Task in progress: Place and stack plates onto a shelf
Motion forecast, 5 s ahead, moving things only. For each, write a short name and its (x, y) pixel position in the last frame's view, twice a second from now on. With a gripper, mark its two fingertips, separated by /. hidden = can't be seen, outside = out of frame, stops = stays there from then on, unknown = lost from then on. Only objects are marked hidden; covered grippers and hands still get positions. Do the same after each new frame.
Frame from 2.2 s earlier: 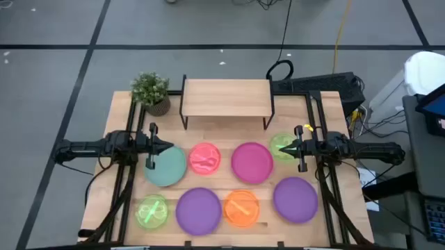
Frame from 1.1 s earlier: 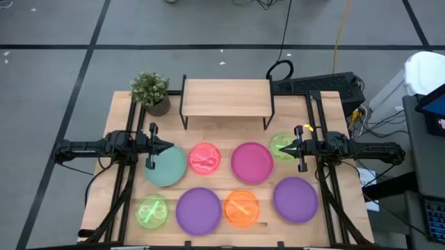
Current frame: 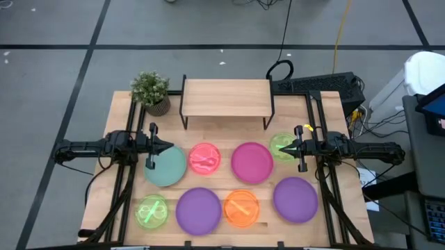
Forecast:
robot's left gripper: (174, 146)/(174, 146) (174, 146)/(174, 146) (174, 146)/(174, 146) (174, 146)/(174, 146) (174, 146)/(174, 146) (174, 146)/(174, 146) (174, 146)/(174, 146) (174, 146)/(174, 146) (174, 146)/(174, 146) (173, 145)/(173, 145) (168, 138)/(168, 138)
robot's right gripper: (278, 151)/(278, 151) (278, 151)/(278, 151) (278, 151)/(278, 151) (278, 151)/(278, 151) (278, 150)/(278, 150) (281, 146)/(281, 146) (278, 140)/(278, 140) (273, 131)/(273, 131) (268, 124)/(268, 124) (261, 129)/(261, 129) (258, 138)/(258, 138)

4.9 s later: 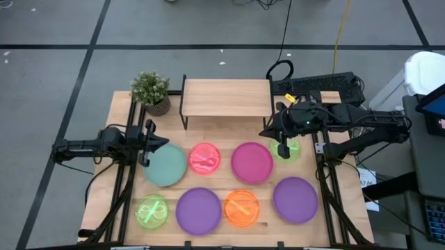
robot's left gripper: (169, 141)/(169, 141) (175, 135)/(175, 135) (185, 150)/(185, 150) (193, 174)/(193, 174) (201, 181)/(201, 181) (202, 180)/(202, 180) (202, 179)/(202, 179) (203, 180)/(203, 180) (204, 180)/(204, 180) (204, 180)/(204, 180) (208, 175)/(208, 176)
robot's right gripper: (258, 136)/(258, 136) (258, 148)/(258, 148) (261, 161)/(261, 161) (262, 167)/(262, 167) (264, 178)/(264, 175) (264, 185)/(262, 179) (261, 187)/(260, 181) (263, 183)/(262, 180) (261, 182)/(261, 182) (256, 182)/(256, 182) (253, 179)/(252, 179)

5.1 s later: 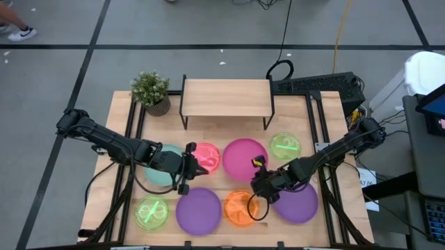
robot's left gripper: (209, 171)/(209, 173) (217, 170)/(215, 181) (222, 169)/(219, 179) (224, 167)/(221, 174) (222, 173)/(221, 176) (223, 176)/(221, 178) stops
robot's right gripper: (251, 179)/(251, 179) (249, 179)/(249, 179) (248, 179)/(248, 179) (248, 182)/(248, 182) (248, 182)/(248, 182) (248, 182)/(248, 182) (248, 182)/(248, 182) (247, 182)/(247, 182) (247, 182)/(247, 182) (246, 182)/(245, 181) (241, 186)/(239, 179)

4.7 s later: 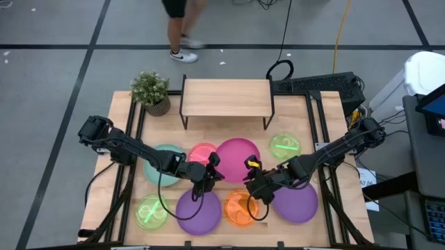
magenta plate: (238, 160) (238, 155) (236, 147) (227, 127) (217, 107) (207, 91) stops
robot's left gripper: (224, 178)/(224, 178) (224, 177)/(223, 178) (226, 165)/(226, 165) (226, 143)/(226, 144) (218, 123)/(217, 124) (211, 108)/(211, 109) (210, 106)/(210, 107) (210, 106)/(210, 107) (210, 107)/(210, 108) (211, 107)/(213, 113) (211, 112)/(214, 119)
robot's right gripper: (244, 183)/(242, 180) (243, 187)/(241, 179) (253, 194)/(251, 187) (258, 186)/(257, 183) stops

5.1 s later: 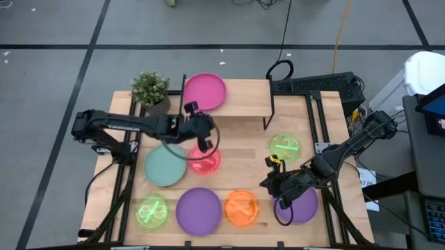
small translucent green plate: (284, 148) (284, 148) (284, 148) (284, 148) (284, 148) (283, 148) (274, 149) (263, 153) (257, 149) (247, 138) (245, 115)
robot's left gripper: (211, 118)/(213, 125) (204, 140)/(206, 147) (202, 149)/(204, 156) (205, 151)/(207, 158) (205, 151)/(207, 158) (205, 151)/(207, 158) (205, 151)/(207, 158) (205, 151)/(207, 158) (204, 155)/(206, 162) stops
robot's right gripper: (259, 184)/(259, 183) (268, 173)/(268, 173) (279, 163)/(280, 162) (279, 162)/(279, 156) (279, 162)/(280, 158) (280, 159)/(280, 159) (273, 160)/(273, 160) (264, 166)/(264, 166) (260, 162)/(260, 162) (250, 152)/(250, 152) (247, 128)/(247, 128)

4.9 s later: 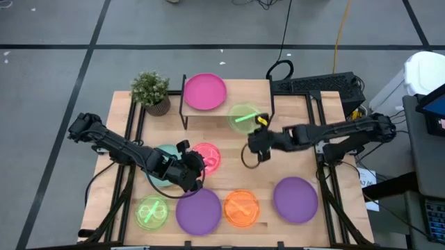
small translucent green plate: (245, 119) (245, 101) (246, 98) (247, 97) stops
robot's left gripper: (204, 158)/(206, 165) (205, 158)/(207, 165) (206, 158)/(208, 165) (206, 158)/(208, 165) (206, 158)/(208, 165) (206, 161)/(208, 168) (202, 175)/(203, 183) (196, 198)/(195, 206) (191, 232)/(188, 240) (189, 232)/(186, 239) (187, 229)/(185, 235)
robot's right gripper: (248, 132)/(248, 132) (247, 114)/(247, 114) (246, 112)/(246, 112) (248, 108)/(248, 108) (248, 107)/(248, 107) (247, 108)/(248, 104) (252, 127)/(253, 121) (260, 154)/(260, 149) (263, 162)/(263, 156) stops

